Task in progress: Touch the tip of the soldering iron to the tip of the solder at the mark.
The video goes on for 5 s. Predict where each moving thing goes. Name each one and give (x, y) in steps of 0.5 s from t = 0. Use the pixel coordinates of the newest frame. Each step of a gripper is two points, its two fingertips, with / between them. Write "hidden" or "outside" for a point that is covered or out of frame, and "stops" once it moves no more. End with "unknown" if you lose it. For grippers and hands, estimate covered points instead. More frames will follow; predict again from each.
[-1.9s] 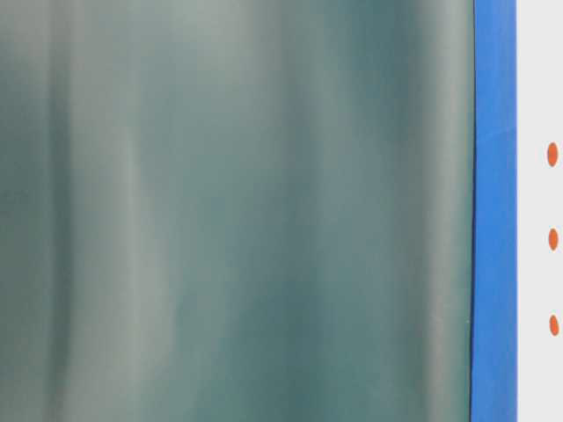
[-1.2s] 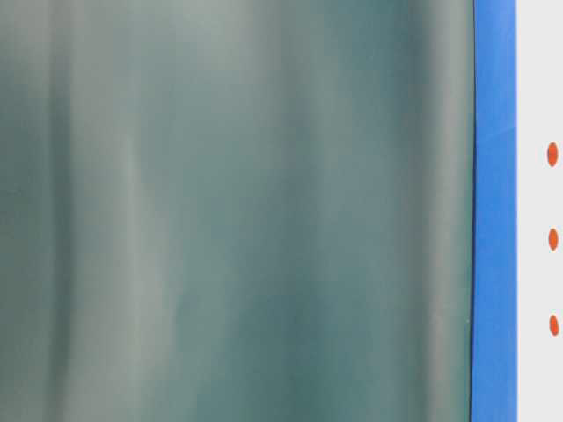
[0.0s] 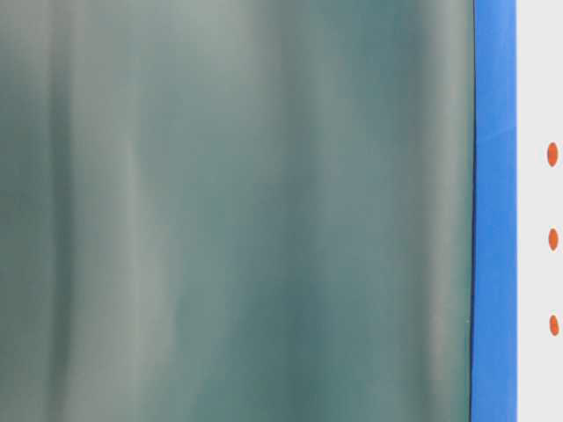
red soldering iron: hidden hidden hidden hidden hidden hidden (493, 69) (476, 72) (472, 72) stops
yellow solder wire: hidden hidden hidden hidden hidden hidden (509, 330) (495, 325) (496, 334) (512, 377) (546, 378)
left gripper: outside outside outside outside outside outside (508, 400)/(500, 389) (495, 387)/(487, 375) (491, 385)/(484, 375) outside outside
right gripper: outside outside outside outside outside outside (515, 19)/(506, 31) (499, 31)/(490, 43) (495, 33)/(487, 44) stops

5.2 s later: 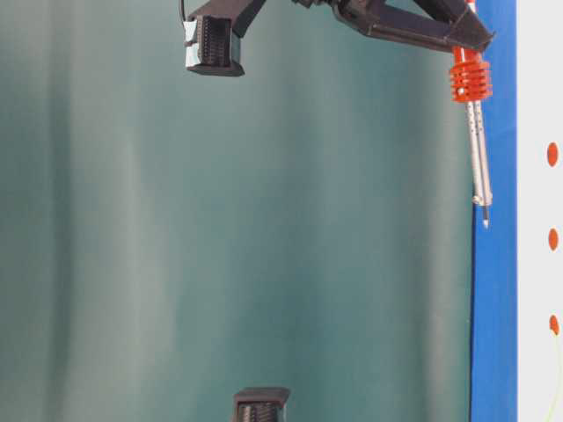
red soldering iron: (470, 74) (474, 93) (486, 144) (497, 166) (504, 170) stops
yellow solder wire: (560, 378) (560, 376) (560, 376) (560, 376) (560, 376) (560, 376) (560, 376) (560, 376) (560, 376) (560, 376) (494, 387)
right gripper: (494, 33)/(486, 45) (498, 57)/(490, 68) (509, 120)/(502, 132) (519, 143)/(513, 155) (526, 145)/(520, 157) stops

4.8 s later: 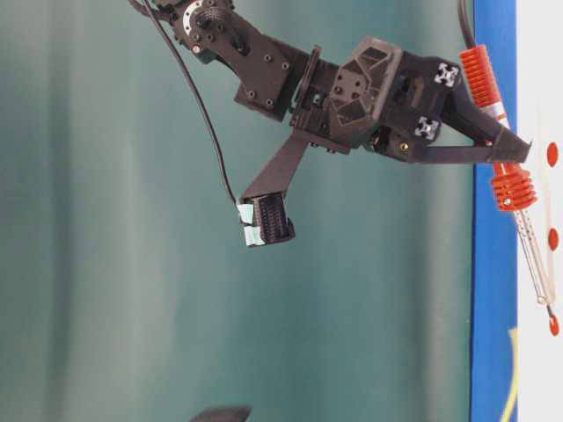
red soldering iron: (508, 171) (507, 168) (476, 93) (472, 82) (473, 75) (481, 74) (491, 74) (501, 74) (517, 80) (523, 83) (521, 86)
yellow solder wire: (515, 378) (456, 403) (477, 401) (477, 382) (501, 340) (524, 318) (537, 318) (551, 318) stops
left gripper: outside outside outside outside (525, 339)/(518, 330) (533, 340)/(526, 329) (546, 340)/(539, 329) (560, 340)/(552, 329) stops
right gripper: (530, 144)/(524, 156) (529, 142)/(523, 154) (497, 61)/(491, 73) (493, 44)/(486, 56) (493, 35)/(487, 47) (501, 33)/(494, 45) (511, 33)/(505, 45) (521, 33)/(515, 45) (539, 41)/(533, 54) (546, 46)/(540, 59) (544, 49)/(537, 62)

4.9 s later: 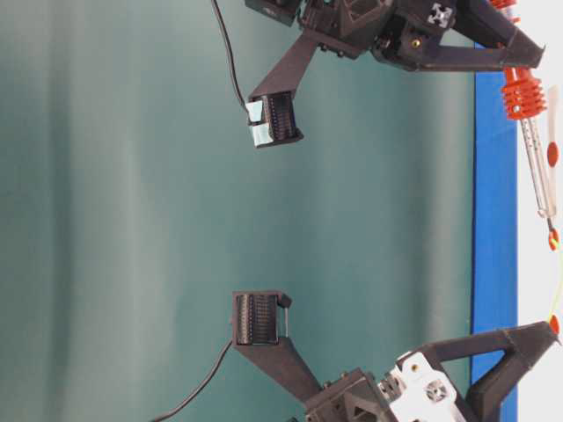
red soldering iron: (521, 86) (521, 86) (521, 86) (521, 86) (521, 86) (521, 86) (521, 86) (487, 44) (500, 27) stops
yellow solder wire: (551, 318) (551, 318) (551, 318) (551, 318) (551, 318) (527, 315) (495, 345) (492, 339) (490, 331) (507, 284) (526, 264)
left gripper: (560, 340)/(552, 329) (560, 340)/(552, 329) (560, 340)/(552, 329) (560, 340)/(552, 329) (560, 340)/(552, 329) (521, 365)/(514, 355) (493, 407)/(486, 394) (490, 404)/(483, 391) (488, 392)/(481, 381) (523, 300)/(516, 290) (552, 248)/(547, 239)
right gripper: (544, 49)/(537, 62) (544, 49)/(537, 62) (544, 49)/(537, 62) (544, 49)/(537, 62) (544, 49)/(537, 62) (544, 49)/(537, 62) (544, 49)/(537, 62) (503, 2)/(497, 4) outside outside outside

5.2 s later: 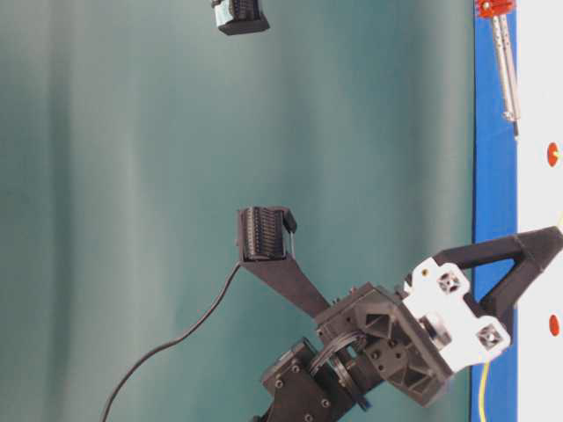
red soldering iron: (500, 28) (522, 28) (531, 32) stops
yellow solder wire: (534, 264) (533, 264) (533, 264) (533, 265) (533, 266) (533, 265) (532, 265) (532, 265) (532, 265) (533, 266) (478, 299)
left gripper: (561, 241)/(560, 231) (561, 241)/(558, 231) (561, 242)/(558, 232) (561, 242)/(558, 233) (561, 243)/(558, 233) (561, 242)/(558, 233) (561, 241)/(557, 231) (561, 241)/(557, 231) (561, 241)/(557, 231) (561, 242)/(558, 232) (505, 282)/(497, 272)

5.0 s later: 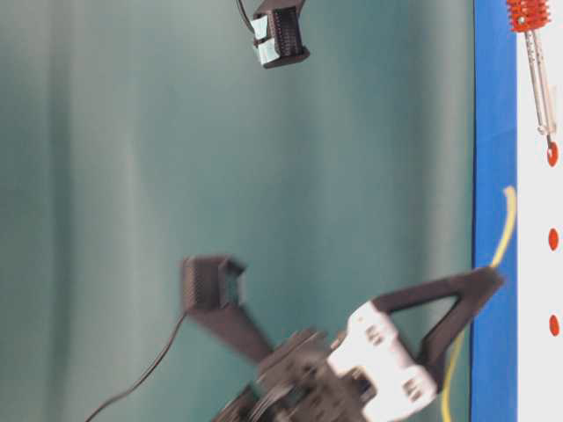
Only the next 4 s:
red soldering iron: (531, 33) (531, 33) (468, 31) (426, 35) hidden hidden hidden hidden hidden
yellow solder wire: (479, 299) (464, 320) (446, 341) (433, 360) hidden hidden hidden hidden hidden
left gripper: (505, 281)/(497, 272) (466, 376)/(459, 365) (447, 409)/(439, 398) outside outside outside outside outside outside

